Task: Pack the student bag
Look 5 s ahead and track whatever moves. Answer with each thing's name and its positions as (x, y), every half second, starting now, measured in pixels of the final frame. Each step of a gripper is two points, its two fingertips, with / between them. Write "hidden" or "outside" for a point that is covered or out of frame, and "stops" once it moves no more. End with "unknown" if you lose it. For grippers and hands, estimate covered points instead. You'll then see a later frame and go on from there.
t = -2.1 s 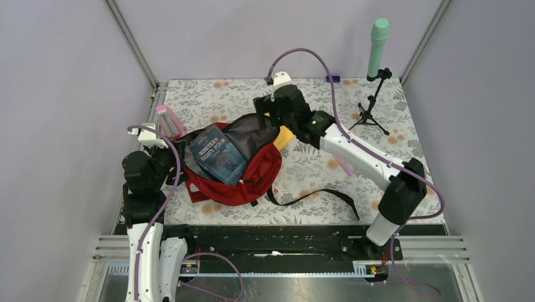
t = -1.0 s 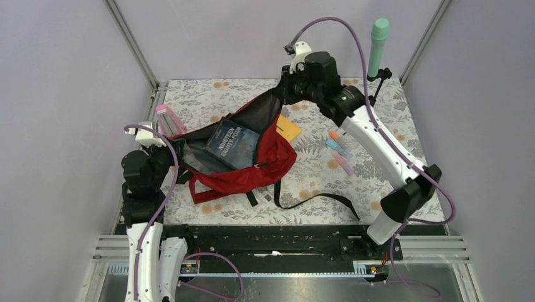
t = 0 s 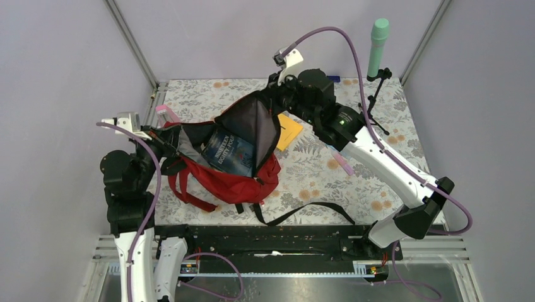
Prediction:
red backpack: (227, 154) (220, 163) (216, 165) (213, 165) (213, 166) (212, 167) (212, 167) (212, 167) (210, 169) stops
dark blue book: (228, 154) (214, 162) (208, 164) (202, 163) (202, 163) (200, 164) (199, 164) (198, 165) (196, 166) (194, 167) hidden
robot's left gripper: (179, 123)/(179, 123) (159, 138)/(159, 138) (148, 135)/(148, 135) (145, 137)/(145, 136) (145, 138)/(146, 137) (145, 138)/(145, 137) (143, 138)/(144, 137) (143, 138)/(144, 137) (137, 143)/(150, 135) (132, 147)/(157, 132) (132, 146)/(156, 131)
robot's right gripper: (257, 94)/(257, 94) (268, 118)/(291, 107) (290, 135)/(310, 124) (279, 144)/(291, 130) (281, 152)/(290, 136) (281, 151)/(287, 137) (286, 146)/(286, 144) (295, 156)/(295, 156) (278, 124)/(295, 116) (281, 134)/(299, 133) (282, 136)/(296, 142)

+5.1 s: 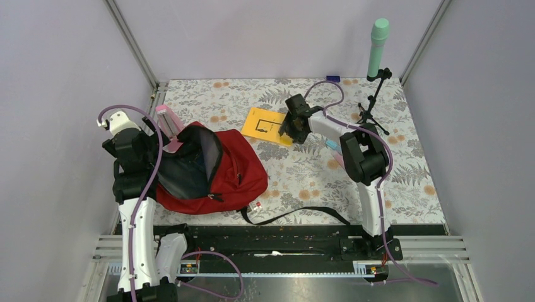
red backpack: (209, 171) (208, 172) (206, 174) (203, 175) (199, 176) stops
yellow book: (268, 127) (266, 125) (265, 124) (265, 123) (266, 123) (267, 124) (267, 124) (269, 125) (276, 134) (287, 148) (299, 165)
robot's left gripper: (132, 146)/(156, 131) (131, 147)/(156, 131) (129, 147)/(154, 131) (126, 118)/(157, 106) (192, 103)/(219, 99) (237, 97)/(259, 93) (244, 105)/(264, 99) (241, 116)/(259, 109) (252, 117)/(268, 112) (268, 130)/(283, 126) (282, 135)/(303, 134)
robot's right gripper: (282, 135)/(294, 141) (287, 138)/(288, 139) (293, 142)/(296, 144) (279, 106)/(298, 105) (280, 115)/(298, 115) (275, 118)/(292, 119) (280, 110)/(297, 115) (281, 109)/(297, 115) (282, 119)/(296, 123) (296, 148)/(311, 152) (311, 162)/(328, 166)

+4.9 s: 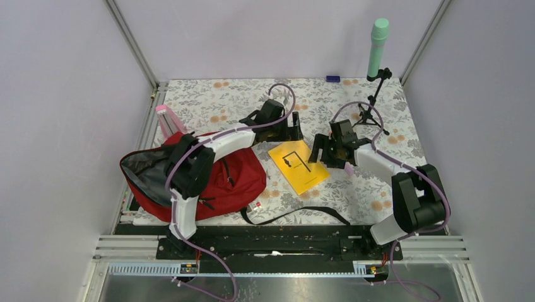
yellow book: (298, 165) (301, 164) (299, 164) (297, 164) (297, 164) (296, 163) (292, 162) (287, 161) (284, 160) (280, 158) (279, 160)
robot's left gripper: (282, 138)/(302, 136) (268, 152)/(289, 150) (273, 164)/(293, 160) (276, 170)/(293, 166) (277, 170)/(291, 167) (277, 170)/(284, 168) (273, 170)/(279, 169) (270, 169)/(276, 168) (267, 166)/(273, 165) (271, 162)/(276, 161) (280, 167)/(285, 167)
robot's right gripper: (309, 161)/(327, 165) (317, 164)/(336, 167) (308, 166)/(324, 169) (303, 165)/(316, 170) (303, 164)/(318, 169) (301, 161)/(314, 167) (300, 159)/(310, 164) (304, 166)/(305, 167) (300, 162)/(301, 163) (295, 159)/(298, 161) (291, 169)/(294, 171)

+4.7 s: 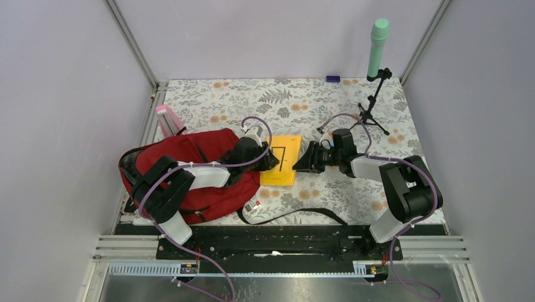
yellow book: (280, 160) (279, 161) (278, 161) (277, 161) (278, 161) (285, 162) (289, 164) (295, 163) (296, 158) (273, 184) (262, 200)
robot's left gripper: (274, 162)/(279, 162) (278, 172)/(288, 172) (270, 161)/(288, 166) (258, 154)/(279, 155) (257, 153)/(277, 153) (271, 155)/(276, 154) (271, 160)/(271, 160) (276, 166)/(277, 166) (285, 152)/(285, 152) (284, 157)/(284, 157) (266, 157)/(273, 158)
robot's right gripper: (292, 167)/(296, 169) (289, 164)/(291, 166) (292, 163)/(298, 166) (295, 167)/(305, 172) (296, 167)/(308, 172) (294, 161)/(306, 166) (295, 156)/(307, 161) (298, 151)/(309, 156) (294, 150)/(305, 155) (261, 170)/(271, 174) (254, 175)/(266, 179)

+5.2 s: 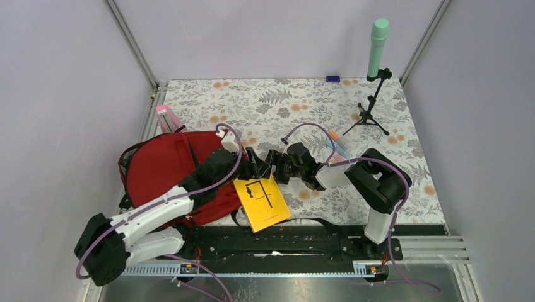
yellow book: (262, 201) (262, 199) (262, 199) (263, 198) (266, 179) (268, 151) (268, 142) (272, 146) (281, 148) (302, 144) (299, 151)
robot's left gripper: (256, 164)/(269, 164) (238, 198)/(251, 194) (236, 210)/(249, 204) (249, 206)/(255, 203) (252, 195)/(253, 194) (254, 148)/(255, 148) (254, 145)/(255, 146) (257, 154)/(257, 154) (255, 152)/(256, 155) (179, 148)/(200, 136) (120, 185)/(134, 160)
robot's right gripper: (255, 175)/(267, 179) (255, 176)/(267, 179) (256, 176)/(268, 180) (256, 176)/(268, 180) (268, 173)/(280, 176) (296, 158)/(309, 148) (294, 165)/(306, 155) (289, 161)/(291, 147) (282, 150)/(282, 148) (307, 143)/(308, 143) (304, 150)/(306, 150)

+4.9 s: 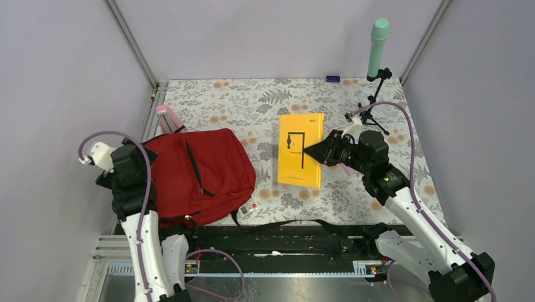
red backpack: (187, 177) (187, 177) (187, 177) (203, 170) (232, 151) (246, 147) (226, 161) (221, 164) stops
yellow book: (300, 150) (298, 153) (297, 153) (294, 152) (295, 152) (304, 150) (306, 162) (305, 164) stops
robot's left gripper: (126, 177)/(142, 152) (124, 203)/(133, 178) (139, 178)/(139, 177) (175, 143)/(175, 143) (235, 108)/(235, 108) (266, 102)/(266, 102) (225, 139)/(225, 139) (200, 155)/(218, 153) (184, 163)/(205, 158) (173, 163)/(195, 157) (183, 159)/(184, 158)
robot's right gripper: (305, 149)/(307, 149) (303, 151)/(305, 151) (302, 152)/(304, 152) (300, 151)/(301, 151) (299, 151)/(301, 151) (308, 149)/(310, 149) (309, 160)/(312, 160) (309, 165)/(311, 165) stops

